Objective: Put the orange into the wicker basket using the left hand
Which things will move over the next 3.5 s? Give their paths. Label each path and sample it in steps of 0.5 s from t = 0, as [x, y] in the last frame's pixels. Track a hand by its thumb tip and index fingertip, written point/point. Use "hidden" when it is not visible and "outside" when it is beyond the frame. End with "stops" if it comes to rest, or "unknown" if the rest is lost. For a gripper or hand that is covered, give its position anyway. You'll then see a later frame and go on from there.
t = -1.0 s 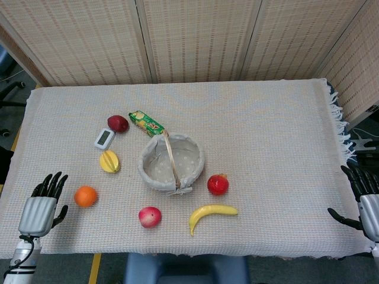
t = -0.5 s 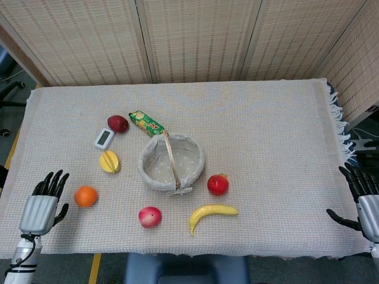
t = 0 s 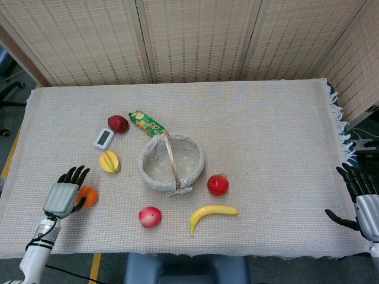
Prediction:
orange: [86, 196] [86, 196] [84, 195] [91, 182] [113, 162] [136, 159] [151, 164] [172, 168]
left robot hand: [84, 198]/[89, 169] [89, 204]/[95, 176] [92, 203]/[97, 176] [100, 189]/[104, 164] [123, 169]/[128, 144] [144, 166]/[151, 141] [147, 169]/[154, 141] [138, 168]/[146, 140]

